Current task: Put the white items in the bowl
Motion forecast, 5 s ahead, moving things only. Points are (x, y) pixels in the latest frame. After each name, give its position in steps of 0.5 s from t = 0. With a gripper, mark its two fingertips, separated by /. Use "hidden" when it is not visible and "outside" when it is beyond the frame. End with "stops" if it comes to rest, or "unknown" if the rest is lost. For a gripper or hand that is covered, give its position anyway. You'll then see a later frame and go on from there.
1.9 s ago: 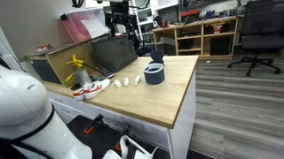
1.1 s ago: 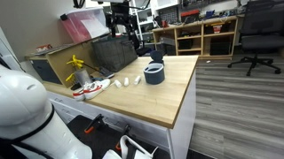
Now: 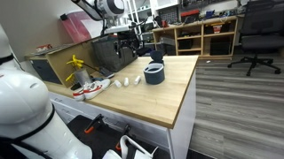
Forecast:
small white cylinder: (126, 82) (126, 82) (126, 82) (126, 82) (126, 82) (126, 80) (124, 78) (127, 74) (134, 69) (141, 64) (145, 64)
gripper: (133, 57)/(121, 58) (131, 59)/(118, 60) (135, 62)/(123, 63) (129, 76)/(118, 77) (131, 80)/(121, 82) (129, 83)/(124, 84) (125, 81)/(123, 81) (128, 72)/(125, 73) (134, 66)/(131, 66) (143, 65)/(140, 65) (148, 65)/(145, 65)

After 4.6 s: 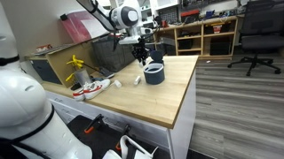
small white cylinder: (142, 63) (145, 65) (149, 66) (152, 67) hidden hidden hidden hidden hidden hidden hidden
gripper: (144, 65)/(142, 65) (148, 65)/(146, 65) (150, 64)/(148, 64) (153, 64)/(147, 64) (146, 58)/(136, 61) (134, 60)/(123, 62) (124, 67)/(113, 69) (123, 67)/(112, 69) (127, 71)/(115, 73) (126, 78)/(115, 81) (124, 85)/(117, 87)

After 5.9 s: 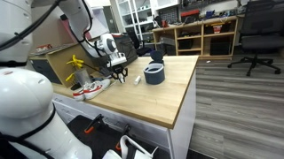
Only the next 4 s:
small white cylinder: (121, 79) (126, 72) (128, 69) (128, 72) (127, 76) (126, 81) stops
gripper: (125, 82)/(122, 83) (130, 74)/(127, 75) (133, 72)/(130, 73) (130, 79)/(127, 80) (131, 82)/(125, 82) (130, 72)/(120, 74) (123, 69)/(112, 70) (119, 61)/(108, 63) (112, 53)/(101, 56)

